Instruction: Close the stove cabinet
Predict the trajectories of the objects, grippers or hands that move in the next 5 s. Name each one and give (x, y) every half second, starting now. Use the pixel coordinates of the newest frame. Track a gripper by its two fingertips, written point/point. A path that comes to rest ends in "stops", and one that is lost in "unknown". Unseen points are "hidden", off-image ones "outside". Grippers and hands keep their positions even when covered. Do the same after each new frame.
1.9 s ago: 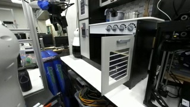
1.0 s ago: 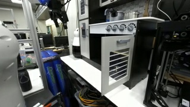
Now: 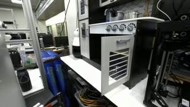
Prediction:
gray stove cabinet door: (118, 61) (118, 61) (118, 61) (118, 61) (118, 61) (118, 61) (118, 61) (118, 61) (116, 60) (113, 59) (113, 57)
black robot gripper: outside outside outside outside (110, 10)/(126, 6) (119, 22)/(136, 21) (125, 35)/(144, 38) (125, 42)/(141, 48) (120, 46)/(133, 55) (113, 48)/(126, 58) (108, 52)/(119, 59)

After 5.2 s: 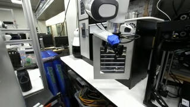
gray stove cabinet door: (113, 57) (113, 56) (113, 56) (113, 56) (115, 55) (117, 55) stops
black robot gripper: (105, 53)/(117, 59) (106, 55)/(117, 57) (110, 53)/(121, 55) (114, 53)/(125, 54) (114, 52)/(125, 53) (115, 51)/(125, 51) (112, 52)/(122, 52) (102, 54)/(111, 56) (92, 57)/(99, 61) (89, 46)/(96, 51) (90, 26)/(99, 31)

